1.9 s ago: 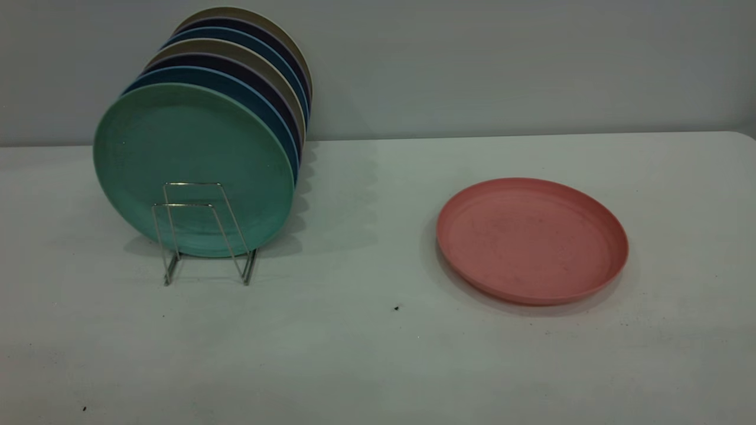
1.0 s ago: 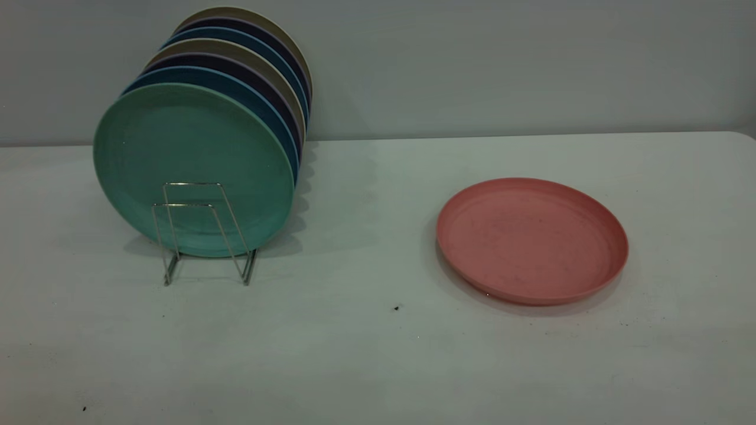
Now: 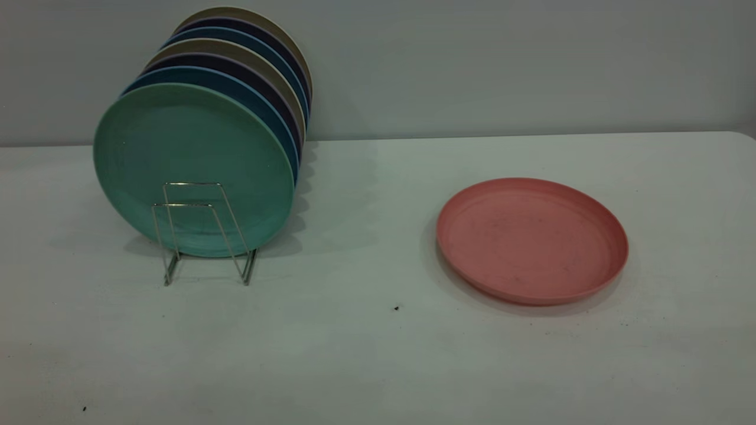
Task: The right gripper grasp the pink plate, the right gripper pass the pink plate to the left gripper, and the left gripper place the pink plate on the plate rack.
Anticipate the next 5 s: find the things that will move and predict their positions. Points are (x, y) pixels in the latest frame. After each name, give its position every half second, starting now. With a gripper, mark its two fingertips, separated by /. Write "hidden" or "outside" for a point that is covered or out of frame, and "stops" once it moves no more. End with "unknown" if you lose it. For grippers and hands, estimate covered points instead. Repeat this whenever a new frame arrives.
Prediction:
pink plate: (532, 241) (532, 241) (532, 241) (532, 241) (532, 241) (532, 241) (532, 241) (532, 241) (532, 241) (526, 245) (508, 250)
robot's right gripper: outside outside outside outside outside (658, 131)/(693, 140) (665, 187)/(693, 201) (633, 224)/(657, 238) (601, 238)/(624, 254) (594, 249)/(603, 255) (593, 252)/(594, 252)

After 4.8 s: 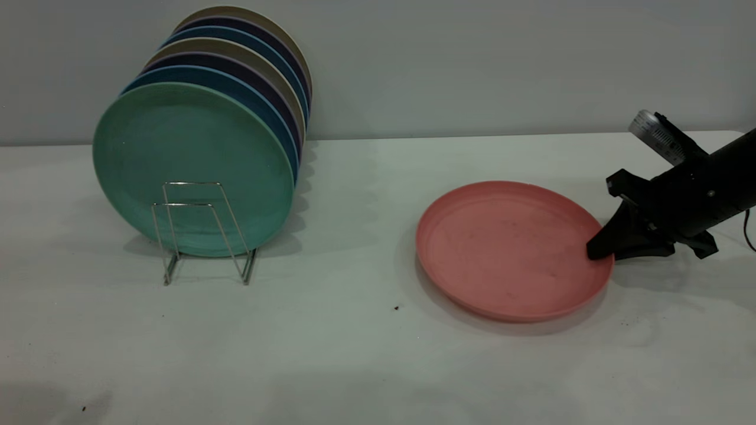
pink plate: (515, 251) (492, 246) (413, 264) (334, 282) (278, 294) (248, 298) (217, 303) (171, 241) (124, 172) (99, 113) (119, 95)
robot's left gripper: outside (15, 136)/(51, 112) (143, 194)/(169, 166) (174, 232)/(197, 204) (178, 229)/(194, 209) (180, 224)/(187, 216) (173, 243)/(178, 239) (155, 189)/(159, 189) (122, 51)/(124, 57) (151, 38)/(148, 45) (171, 21)/(169, 29)
robot's right gripper: (591, 253)/(592, 254) (569, 240)/(570, 240) (504, 255)/(505, 255) (430, 268)/(431, 268) (358, 258)/(358, 259) (347, 247)/(349, 249) (364, 190)/(388, 226) (523, 147)/(541, 175) (593, 207)/(611, 220) stops

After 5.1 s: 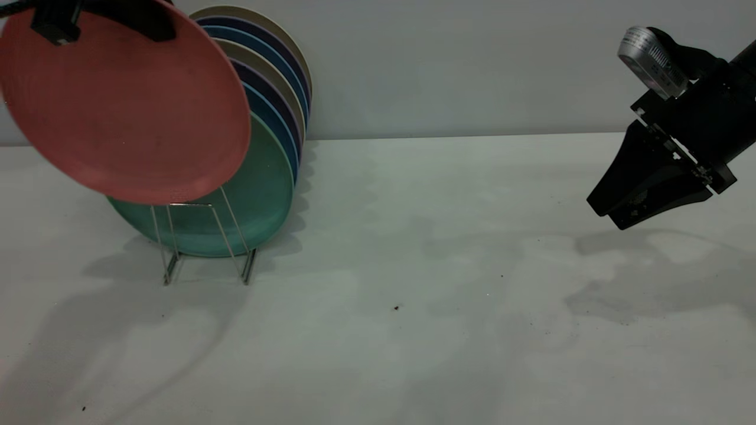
pink plate: (124, 92) (145, 93) (155, 128) (178, 179) (183, 190) stops
robot's left gripper: (180, 22)/(178, 30) (196, 23)/(193, 31) (208, 64)/(205, 72) (208, 75)/(201, 92) (179, 91)/(165, 120) outside/(133, 6) outside outside outside outside outside
robot's right gripper: (593, 207)/(611, 220) (593, 207)/(611, 220) (597, 211)/(614, 222) (598, 211)/(616, 223) (598, 211)/(616, 223) (652, 208)/(676, 214) outside outside outside outside outside

